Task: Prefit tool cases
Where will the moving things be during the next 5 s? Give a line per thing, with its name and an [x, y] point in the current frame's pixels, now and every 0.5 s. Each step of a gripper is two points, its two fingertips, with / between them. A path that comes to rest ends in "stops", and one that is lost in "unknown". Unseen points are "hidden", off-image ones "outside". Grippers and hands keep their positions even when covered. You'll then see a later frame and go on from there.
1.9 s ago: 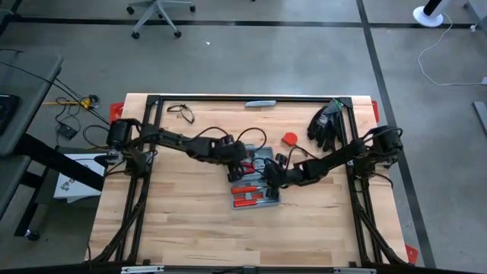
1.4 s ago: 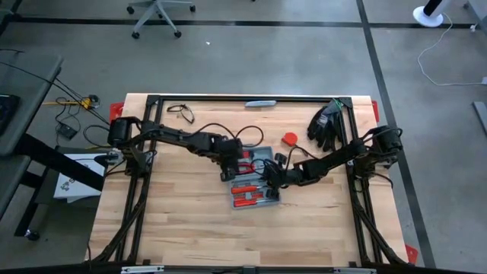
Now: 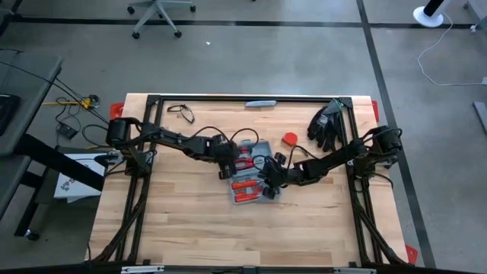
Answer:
robot's left gripper: [230, 158]/[230, 158] [232, 154]/[232, 155] [230, 158]/[230, 159] [226, 153]/[226, 159] [226, 157]/[226, 158] [227, 155]/[227, 155] [225, 147]/[225, 147] [201, 140]/[201, 140] [188, 134]/[188, 134] [185, 127]/[186, 128] [183, 130]/[184, 131]

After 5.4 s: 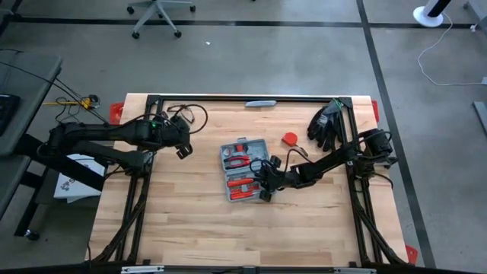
robot's left gripper: [183, 130]/[184, 131] [184, 135]/[185, 136] [183, 135]/[184, 136] [181, 131]/[186, 137] [205, 142]/[210, 148] [227, 150]/[230, 157] [233, 152]/[235, 159] [232, 154]/[233, 155] [231, 146]/[231, 147] [241, 152]/[241, 152] [243, 152]/[243, 154]
robot's right gripper: [254, 179]/[255, 177] [254, 179]/[255, 177] [254, 179]/[255, 177] [254, 179]/[255, 177] [254, 179]/[254, 177] [253, 179]/[254, 177] [253, 179]/[254, 177] [253, 179]/[254, 177] [254, 178]/[255, 176] [254, 164]/[255, 161] [261, 154]/[262, 152]

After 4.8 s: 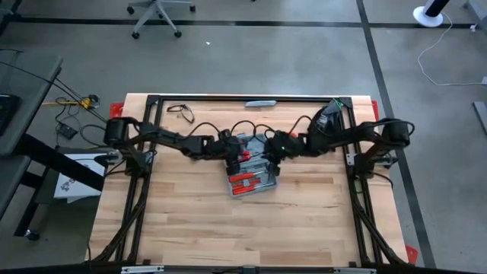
robot's left gripper: [242, 152]/[242, 152] [244, 152]/[244, 153] [246, 151]/[246, 152] [246, 150]/[247, 151] [245, 144]/[245, 145] [244, 144]/[244, 145] [242, 148]/[243, 149] [242, 151]/[242, 152] [236, 150]/[236, 151] stops
robot's right gripper: [262, 157]/[262, 154] [259, 150]/[260, 147] [259, 149]/[260, 147] [254, 148]/[255, 146] [259, 152]/[260, 150] [259, 152]/[260, 150] [259, 153]/[259, 150] [262, 154]/[262, 152] [259, 153]/[260, 151] [259, 153]/[259, 151] [258, 157]/[258, 157]

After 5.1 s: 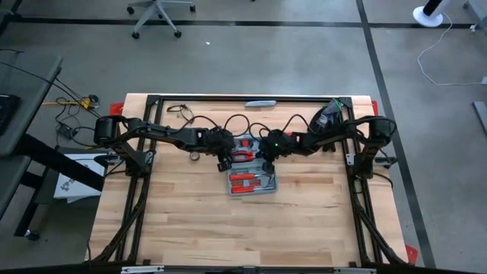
red-handled pliers: [247, 156] [248, 155] [250, 155] [250, 155] [250, 152] [250, 151] [250, 151] [252, 151] [252, 150] [239, 142] [223, 138]
robot's left gripper: [232, 150]/[233, 151] [232, 150]/[233, 151] [233, 150]/[233, 151] [237, 150]/[237, 151] [238, 151]/[239, 156] [238, 142]/[240, 151] [237, 147]/[238, 152] [240, 150]/[240, 151] [244, 145]/[245, 147] [225, 135]/[226, 135] [211, 132]/[211, 132]
robot's right gripper: [258, 157]/[258, 157] [262, 156]/[262, 156] [266, 152]/[266, 152] [266, 156]/[266, 156] [266, 157]/[266, 157] [266, 157]/[266, 157] [265, 157]/[265, 157] [266, 153]/[266, 153] [268, 146]/[268, 146] stops

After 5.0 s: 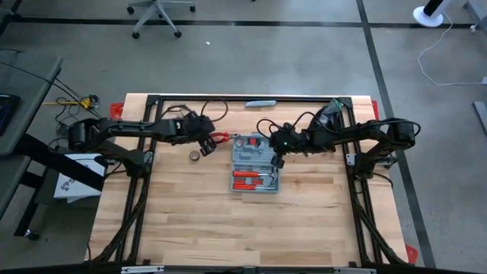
red-handled pliers: [223, 138] [221, 138] [220, 131] [219, 124] [218, 116] stops
robot's left gripper: [211, 132]/[211, 132] [226, 143]/[226, 143] [224, 127]/[224, 127] [233, 136]/[233, 136] [239, 150]/[239, 150] [241, 158]/[241, 158] [246, 156]/[246, 156] [249, 166]/[249, 166] [248, 163]/[248, 163] [246, 163]/[246, 163] [244, 161]/[244, 161]
robot's right gripper: [270, 145]/[270, 145] [268, 144]/[268, 144] [268, 144]/[268, 144] [268, 145]/[268, 145] [265, 158]/[265, 158] [258, 151]/[258, 151] [258, 163]/[258, 163] [260, 160]/[260, 160] [266, 159]/[266, 159] [267, 167]/[267, 167] [264, 167]/[264, 167]

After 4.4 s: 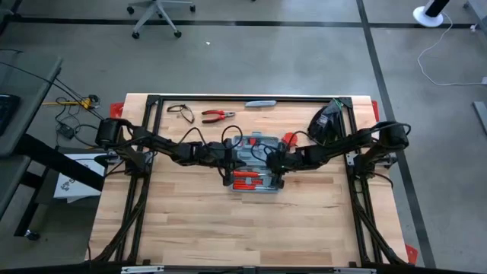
thin clear tester screwdriver: [247, 168] [247, 168] [246, 168] [244, 167] [244, 167] [244, 167] [235, 163] [212, 153] [206, 150] stops
robot's left gripper: [246, 164]/[246, 164] [244, 161]/[244, 161] [244, 161]/[244, 161] [241, 162]/[241, 165] [239, 159]/[239, 168] [239, 164]/[239, 165] [236, 162]/[236, 164] [204, 151]/[204, 152] [198, 145]/[202, 151] stops

